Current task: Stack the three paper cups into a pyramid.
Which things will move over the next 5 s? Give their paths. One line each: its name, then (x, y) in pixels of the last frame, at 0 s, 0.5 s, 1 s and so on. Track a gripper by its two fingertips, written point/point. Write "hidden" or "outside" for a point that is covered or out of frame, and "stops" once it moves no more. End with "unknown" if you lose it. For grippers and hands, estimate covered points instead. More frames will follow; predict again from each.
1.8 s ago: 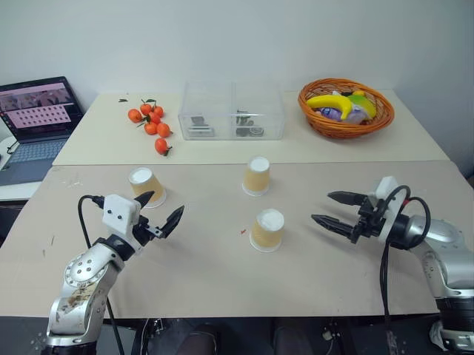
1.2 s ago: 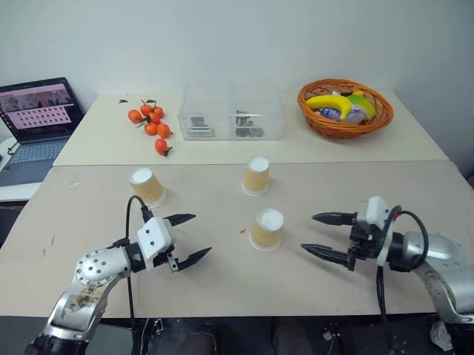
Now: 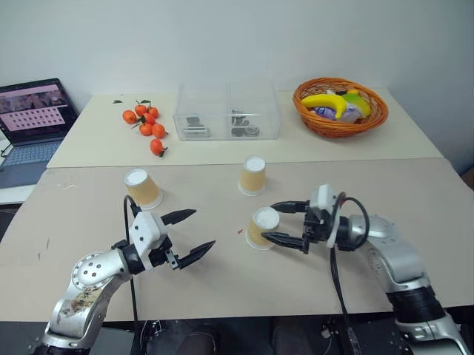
tan paper cup: (262, 228) (231, 224) (217, 216) (215, 209) (215, 210) (214, 212) (212, 212) stops
tan paper cup: (253, 176) (250, 176) (246, 175) (242, 175) (243, 175) (241, 175) (239, 175) (239, 175) (233, 175) (229, 174) (229, 174)
tan paper cup: (143, 189) (140, 190) (136, 191) (131, 192) (132, 192) (130, 192) (128, 193) (128, 193) (125, 194) stops
left gripper: (197, 210)/(216, 240) (189, 216)/(211, 243) (182, 220)/(207, 245) (178, 220)/(206, 244) (182, 218)/(209, 241) (183, 216)/(209, 240) (175, 216)/(202, 238) (165, 217)/(194, 237) (165, 213)/(195, 233) stops
right gripper: (270, 206)/(260, 234) (236, 202)/(227, 229) (219, 194)/(212, 220) (216, 188)/(207, 212) (231, 189)/(224, 213) (255, 182)/(247, 205) (269, 166)/(257, 188) (250, 160)/(240, 183) (244, 156)/(233, 178) (237, 154)/(225, 175) (233, 153)/(221, 172)

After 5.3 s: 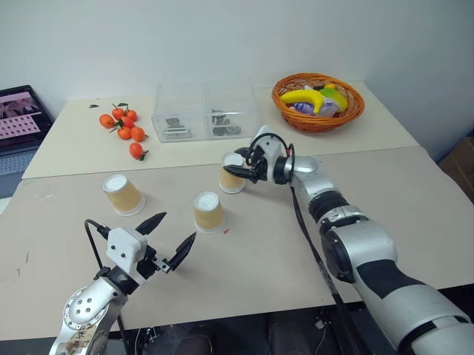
tan paper cup: (233, 173) (252, 190) (244, 209) (239, 215) (239, 211) (242, 211) (245, 211) stops
tan paper cup: (123, 195) (123, 195) (123, 195) (124, 195) (126, 194) (129, 192) (133, 191) (135, 190) (138, 188) (144, 182) (154, 175)
left gripper: (167, 212)/(197, 232) (167, 212)/(198, 232) (168, 209)/(198, 230) (169, 209)/(199, 229) (169, 209)/(199, 229) (145, 204)/(176, 217) (121, 200)/(154, 206) (113, 194)/(146, 198) (118, 185)/(151, 188) (127, 175)/(157, 177) (138, 168)/(161, 168)
right gripper: (233, 152)/(223, 167) (252, 168)/(246, 186) (241, 186)/(239, 208) (237, 193)/(236, 216) (248, 195)/(246, 220) (258, 180)/(251, 205) (268, 165)/(257, 190) (272, 158)/(258, 182) (274, 160)/(260, 184) (276, 161)/(262, 185) (278, 161)/(262, 185)

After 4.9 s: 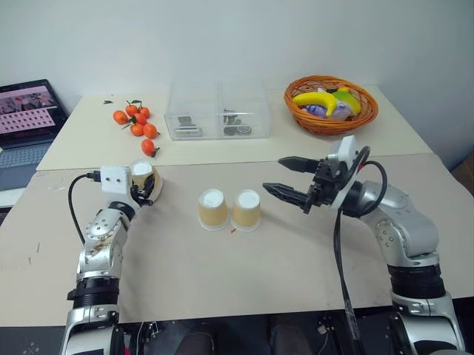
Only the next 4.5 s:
tan paper cup: (147, 180) (182, 154) (199, 161) (216, 167) (226, 180) (226, 180) (220, 178) (222, 179) (224, 181) (227, 181)
left gripper: (131, 173)/(154, 173) (167, 148)/(191, 150) (188, 151)/(207, 160) (210, 155)/(223, 169) (223, 165)/(233, 182) (223, 165)/(234, 182) (216, 164)/(227, 180) (191, 155)/(207, 168) (166, 145)/(188, 156) (144, 157)/(169, 163)
right gripper: (278, 160)/(262, 185) (278, 161)/(263, 186) (280, 163)/(264, 186) (281, 165)/(265, 187) (281, 169)/(266, 193) (287, 183)/(276, 209) (287, 181)/(274, 206) (289, 181)/(276, 205) (291, 181)/(278, 204) (304, 180)/(287, 200)

